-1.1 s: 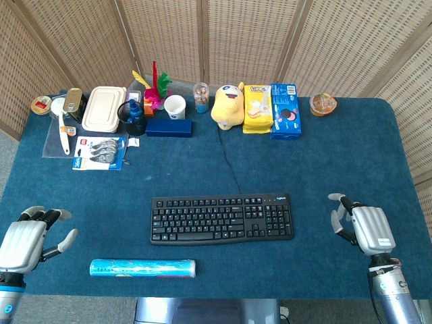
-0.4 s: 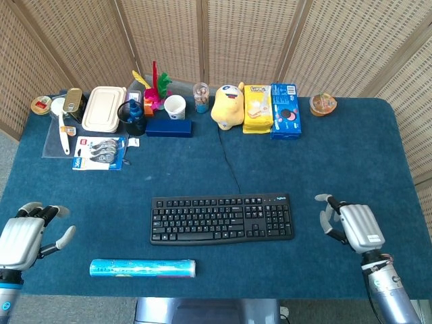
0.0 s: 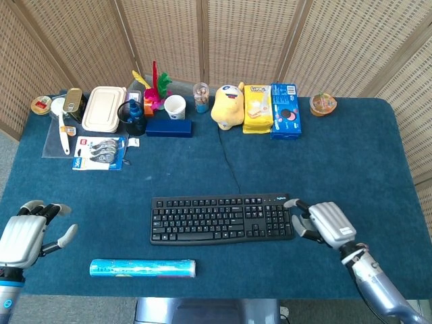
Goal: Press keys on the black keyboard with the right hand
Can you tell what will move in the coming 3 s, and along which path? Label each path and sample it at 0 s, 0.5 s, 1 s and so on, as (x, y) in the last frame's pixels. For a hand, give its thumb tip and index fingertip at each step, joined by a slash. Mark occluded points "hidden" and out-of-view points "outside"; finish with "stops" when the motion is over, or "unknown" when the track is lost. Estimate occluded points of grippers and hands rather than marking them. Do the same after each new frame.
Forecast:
right robot hand: (294, 217)/(285, 205) (274, 222)/(268, 214) (271, 225)/(269, 219) (272, 225)/(269, 219) (271, 226)/(269, 220) (276, 218)/(273, 208) (303, 206)/(299, 190)

